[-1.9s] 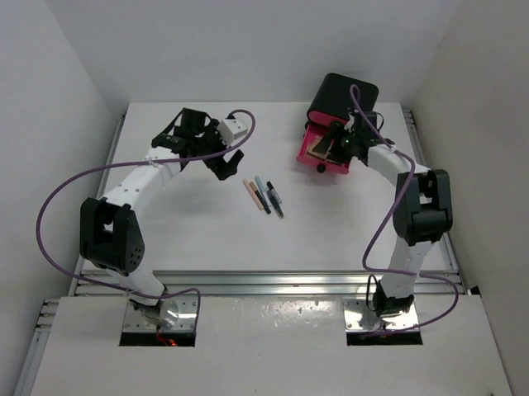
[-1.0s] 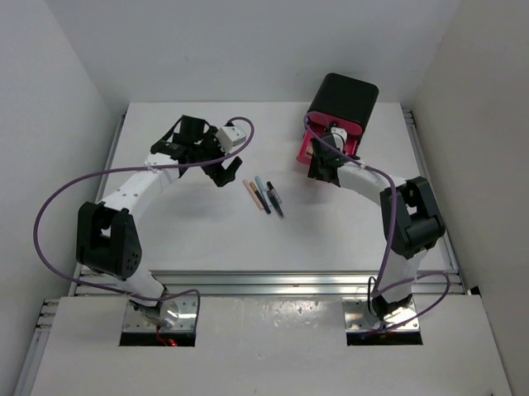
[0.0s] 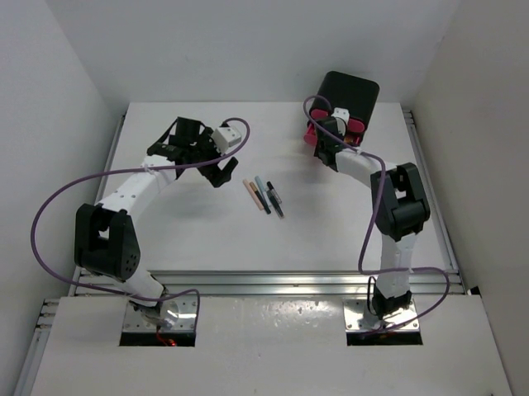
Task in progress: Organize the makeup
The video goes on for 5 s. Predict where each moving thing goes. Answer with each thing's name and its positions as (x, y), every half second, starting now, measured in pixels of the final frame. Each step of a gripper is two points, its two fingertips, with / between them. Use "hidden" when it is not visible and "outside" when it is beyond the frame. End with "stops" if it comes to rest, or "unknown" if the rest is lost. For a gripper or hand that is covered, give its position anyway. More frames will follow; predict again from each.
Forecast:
pink drawer with black knob: hidden (332, 142) (332, 142) (332, 142) (332, 142) (332, 142) (332, 143) (329, 151) (326, 158) stops
robot's left gripper: (214, 158)/(230, 178) (213, 158)/(229, 178) (214, 158)/(230, 179) (215, 159)/(230, 180) (215, 159)/(230, 180) (213, 159)/(229, 179) (212, 159)/(228, 178) (212, 171)/(228, 189) (194, 195)/(216, 208) (182, 214)/(206, 225) (184, 210)/(209, 219)
robot's right gripper: (324, 149)/(332, 151) (330, 137)/(337, 138) (322, 140)/(341, 143) (325, 141)/(338, 145) (326, 145)/(337, 148) (326, 146)/(337, 149) (329, 146)/(335, 148) (322, 161)/(329, 162) (302, 174)/(328, 177) (279, 184)/(288, 179) (273, 212)/(282, 206)

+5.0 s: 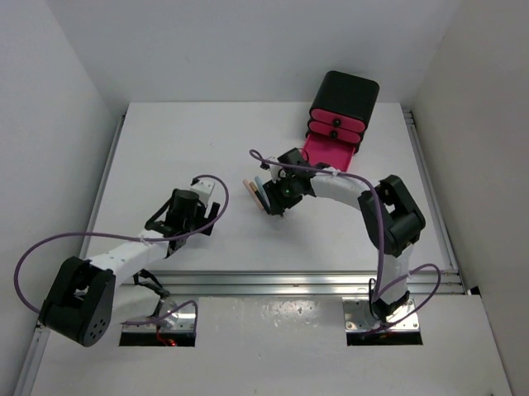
peach makeup stick: (253, 195) (253, 195) (245, 198) (237, 202) (231, 205) hidden hidden hidden (242, 174) (259, 145) (261, 144)
black makeup pen: (275, 204) (276, 204) (281, 204) hidden hidden hidden (315, 173) stops
clear tube with black cap: hidden hidden hidden (282, 189) (285, 188) (287, 186) stops
robot's left gripper: (184, 210)/(209, 219) (183, 209)/(208, 217) (186, 208)/(211, 217) (202, 191)/(218, 213) (221, 188)/(220, 214) (231, 187)/(224, 211) (230, 202)/(223, 211) (227, 210)/(226, 210) (242, 172)/(242, 172) (259, 146)/(260, 146) (261, 145)/(261, 146)
robot's right gripper: (273, 213)/(282, 206) (280, 212)/(284, 210) (287, 211)/(289, 210) (312, 145)/(315, 143) (325, 164)/(327, 161) (329, 173)/(338, 160) (331, 163)/(342, 149) (335, 166)/(347, 153) (315, 162)/(331, 149) (259, 146)/(275, 137) (261, 139)/(274, 138)

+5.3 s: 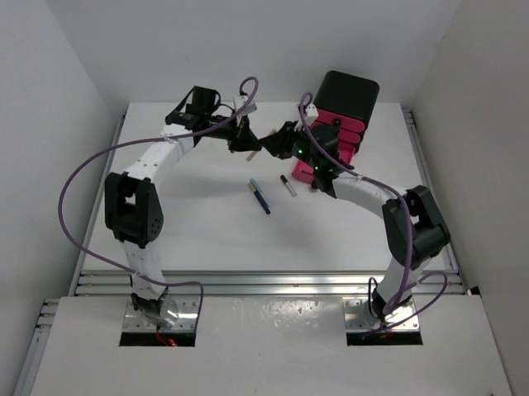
peach makeup stick: (261, 144) (285, 133) hidden (321, 172) hidden hidden hidden hidden (319, 176) (319, 176) hidden
clear tube with black cap: (288, 186) (288, 186) (288, 186) (288, 186) (288, 186) (288, 186) (288, 186) (288, 186) hidden (315, 167) hidden
robot's left gripper: (262, 147)/(262, 148) (250, 136)/(260, 151) (207, 158)/(222, 172) (200, 191)/(214, 205) (187, 218)/(204, 233) (189, 216)/(208, 228) (189, 213)/(209, 225) stops
robot's right gripper: (261, 139)/(264, 139) (281, 130)/(284, 129) (319, 155)/(321, 153) (317, 165)/(327, 152) (275, 162)/(284, 154) (287, 189)/(297, 183) (290, 192)/(298, 186) (291, 190)/(291, 189) (316, 155)/(317, 154) (311, 160)/(325, 144) (258, 182)/(264, 176)

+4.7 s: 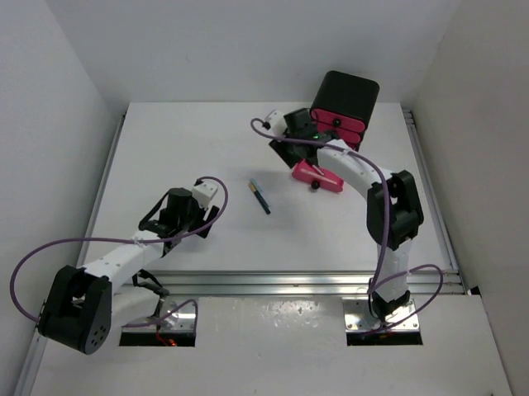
dark green pencil with gold cap: (260, 199) (260, 199) (260, 199) (260, 199) (260, 199) (260, 199) (260, 199) (260, 199) (265, 195) (298, 179) (314, 172)
light blue makeup stick: (260, 192) (260, 192) (261, 192) (262, 191) hidden (311, 157) (318, 166) stops
robot's right gripper: (287, 160)/(295, 151) (260, 187)/(266, 182) (261, 193)/(266, 189) (268, 191)/(269, 190) (280, 176)/(281, 175) (322, 155)/(324, 152) (304, 164)/(318, 149) (252, 201)/(265, 188) (264, 198)/(265, 198) (314, 146)/(315, 145) (325, 160)/(331, 149)

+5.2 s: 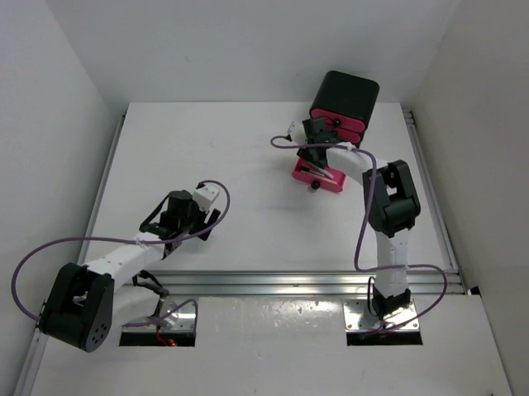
pink drawer with black knob: (324, 163) (324, 163) (324, 163) (325, 161) (327, 156) (331, 148) (332, 144) stops
robot's right gripper: (325, 158)/(334, 143) (316, 174)/(335, 174) (309, 187)/(326, 191) (315, 186)/(323, 188) (319, 175)/(326, 177) (324, 159)/(330, 160) (327, 150)/(333, 151) (327, 148)/(333, 148) (324, 160)/(347, 161) (399, 200)/(424, 216) (397, 213)/(423, 230)

